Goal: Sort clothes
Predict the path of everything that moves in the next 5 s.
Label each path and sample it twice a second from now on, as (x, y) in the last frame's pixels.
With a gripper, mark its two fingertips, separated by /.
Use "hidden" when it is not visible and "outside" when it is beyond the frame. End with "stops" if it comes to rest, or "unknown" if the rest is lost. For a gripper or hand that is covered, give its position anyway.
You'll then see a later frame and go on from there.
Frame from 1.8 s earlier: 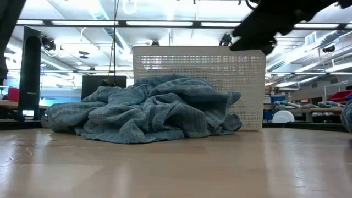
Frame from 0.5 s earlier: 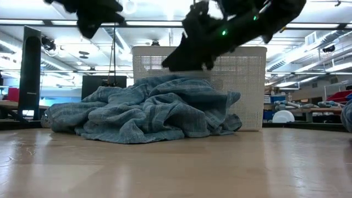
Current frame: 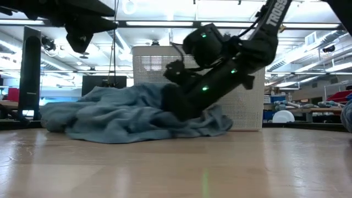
light blue striped garment: (137, 115) (131, 105) (152, 73) (179, 37) (197, 34) hidden hidden hidden hidden hidden hidden
robot's left gripper: (117, 25)/(115, 13) (115, 35)/(112, 24) (114, 32)/(111, 20) (114, 32)/(111, 20) (115, 33)/(112, 22) (115, 33)/(112, 22) (115, 33)/(113, 22) (115, 34)/(112, 23) (115, 33)/(113, 22) (116, 35)/(114, 24) (124, 40)/(123, 31)
robot's right gripper: (153, 138)/(161, 135) (148, 86)/(149, 87) outside outside outside outside (190, 75)/(193, 76) (190, 89)/(197, 93) (208, 21)/(213, 29) (268, 3)/(271, 15) outside

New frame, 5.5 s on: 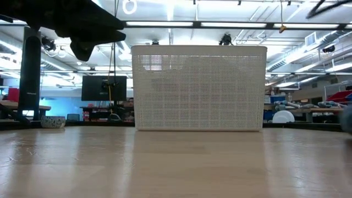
dark blue plaid garment: (349, 119) (282, 88) (215, 44) (185, 24) (184, 39) (182, 52) (185, 55) (187, 58) (187, 58) (184, 60) (182, 63)
robot's right gripper: outside (273, 86)/(273, 86) outside outside outside (166, 52)/(166, 52) (167, 93)/(169, 93) (174, 62)/(177, 65) (190, 28)/(194, 33) (206, 88)/(207, 88) (211, 89)/(211, 89)

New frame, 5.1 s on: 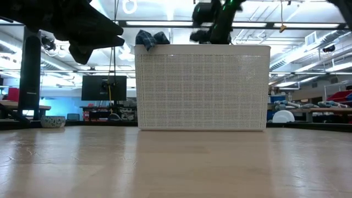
white mesh laundry basket: (202, 87) (207, 88) (212, 88) (216, 88) stops
robot's left gripper: (124, 42)/(122, 32) (124, 40)/(123, 30) (124, 40)/(123, 30) (124, 41)/(122, 32) (124, 41)/(122, 32) (124, 42)/(122, 32) (137, 59)/(136, 52) (136, 73)/(135, 69) (113, 71)/(111, 66) (97, 56)/(92, 50) (94, 53)/(89, 48)
robot's right gripper: (209, 72)/(210, 72) (180, 28)/(180, 28) (160, 69)/(160, 69) (179, 97)/(179, 97) (183, 59)/(186, 61) (206, 28)/(210, 33) (260, 4)/(261, 11) outside/(290, 11) (299, 50)/(296, 58) (303, 54)/(299, 63) (300, 53)/(296, 61)

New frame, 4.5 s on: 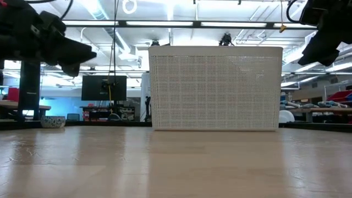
robot's left gripper: (97, 56)/(92, 50) (94, 53)/(89, 48) (94, 49)/(89, 44) (94, 49)/(89, 44) (95, 44)/(89, 39) stops
robot's right gripper: (303, 54)/(299, 63) (300, 53)/(296, 61) (293, 53)/(289, 60) (303, 38)/(294, 47) (299, 42)/(290, 51) (290, 47)/(282, 56) (283, 46)/(276, 53) (280, 49)/(274, 56) (280, 53)/(274, 60) (267, 70)/(267, 74) (270, 68)/(267, 73)

